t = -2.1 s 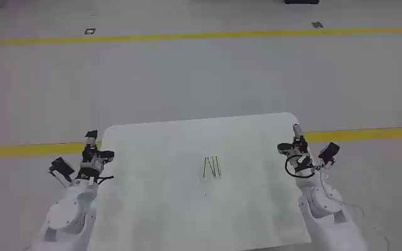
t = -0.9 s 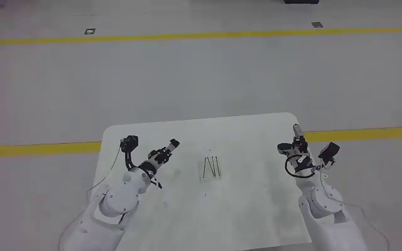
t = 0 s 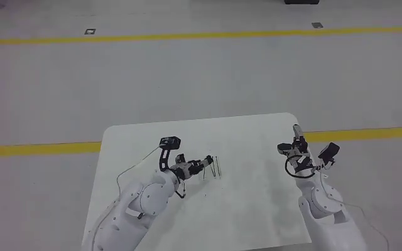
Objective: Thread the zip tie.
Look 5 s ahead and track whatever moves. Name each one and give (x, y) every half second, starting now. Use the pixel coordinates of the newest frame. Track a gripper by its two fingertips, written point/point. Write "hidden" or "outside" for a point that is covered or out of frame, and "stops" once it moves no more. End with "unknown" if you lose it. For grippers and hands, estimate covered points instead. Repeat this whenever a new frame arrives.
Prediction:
robot's left gripper: (183, 160)/(212, 159) (190, 162)/(220, 164) (199, 157)/(230, 163) (197, 158)/(228, 167) (196, 160)/(227, 167) (199, 160)/(230, 167) (206, 160)/(224, 165) (203, 161)/(217, 164) (203, 163)/(215, 166) (203, 165)/(211, 167) (205, 166)/(208, 167)

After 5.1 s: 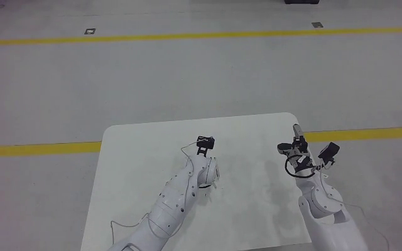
robot's left gripper: (205, 167)/(208, 167) (203, 166)/(208, 167) (203, 165)/(209, 167) (203, 165)/(209, 166) (202, 164)/(207, 166) (204, 167)/(206, 168) (199, 164)/(206, 165) (200, 165)/(205, 166) (198, 165)/(205, 166) (199, 165)/(205, 166) (195, 165)/(201, 166)

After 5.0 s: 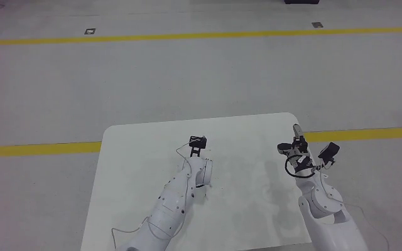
black zip tie: hidden hidden hidden hidden (222, 168) (231, 170) (238, 171) (241, 173) stops
robot's left gripper: (195, 165)/(201, 166) (198, 164)/(198, 164) (203, 164)/(203, 164) (207, 168)/(207, 168) (225, 166)/(225, 166) (236, 167)/(236, 167) (247, 169)/(248, 169) (250, 168)/(250, 168) (249, 171)/(249, 171) stops
robot's right gripper: (296, 125)/(282, 146) (296, 125)/(282, 146) (296, 125)/(282, 146) (296, 125)/(282, 146) (291, 122)/(281, 136) (276, 128)/(270, 140) (259, 134)/(257, 143) (255, 139)/(246, 148) (259, 141)/(241, 149) (248, 148)/(239, 151) (244, 153)/(239, 155)

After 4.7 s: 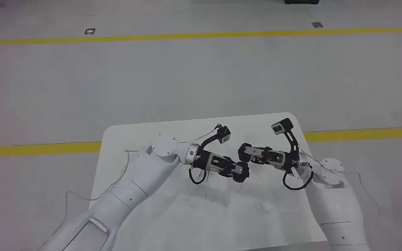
robot's left gripper: (249, 174)/(249, 174) (246, 174)/(247, 174) (246, 177)/(246, 177) (247, 177)/(247, 177) (246, 175)/(246, 175) (247, 175)/(247, 175) (246, 176)/(246, 175) (246, 177)/(246, 177) (245, 177)/(245, 177) stops
robot's right gripper: (245, 149)/(238, 152) (243, 155)/(239, 156) (242, 155)/(239, 155) (240, 156)/(238, 157) (242, 156)/(240, 156) (245, 151)/(242, 153) (242, 156)/(239, 157) (239, 159)/(239, 159) (239, 161)/(238, 161) (237, 163)/(237, 163) (237, 165)/(237, 164)

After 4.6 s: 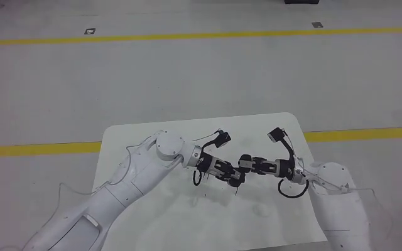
black zip tie: (241, 180) (240, 181) (239, 181) (239, 181) (239, 181) (240, 177) (242, 171) (242, 171) (241, 174) (239, 176) (239, 178)
robot's left gripper: (244, 179)/(245, 179) (244, 181)/(244, 181) (244, 181)/(244, 181) (244, 181)/(244, 181) (243, 180)/(243, 180) (237, 181)/(248, 178) (241, 181)/(246, 180) (243, 180)/(243, 180) (243, 178)/(243, 178) (240, 182)/(240, 182) (239, 190)/(239, 190)
robot's right gripper: (237, 164)/(237, 164) (237, 165)/(237, 165) (237, 165)/(237, 165) (238, 163)/(238, 163) (237, 163)/(237, 163) (238, 163)/(238, 163) (243, 157)/(243, 157) (243, 156)/(244, 156) (244, 156)/(244, 156) (251, 158)/(250, 160) (248, 165)/(246, 166)

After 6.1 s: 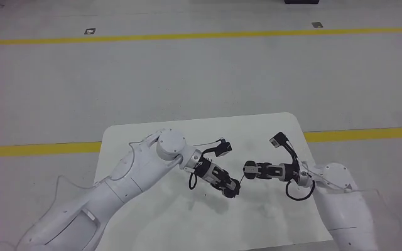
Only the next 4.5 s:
black zip tie: (241, 181) (240, 176) (240, 171) (241, 166) (244, 164) (242, 158) (239, 158) (240, 157) (237, 156) (236, 158)
robot's left gripper: (239, 192)/(239, 192) (239, 191)/(240, 191) (238, 179)/(250, 173) (236, 173)/(251, 164) (234, 172)/(248, 162) (234, 163)/(246, 153) (235, 161)/(246, 150) (235, 160)/(247, 148) (238, 158)/(248, 148) (241, 154)/(246, 150)
robot's right gripper: (243, 169)/(242, 170) (244, 169)/(243, 169) (245, 159)/(245, 159) (242, 157)/(242, 157) (249, 154)/(249, 154) (250, 150)/(249, 150) (248, 149)/(247, 150) (247, 148)/(247, 148) (245, 147)/(245, 147) (243, 148)/(243, 148)

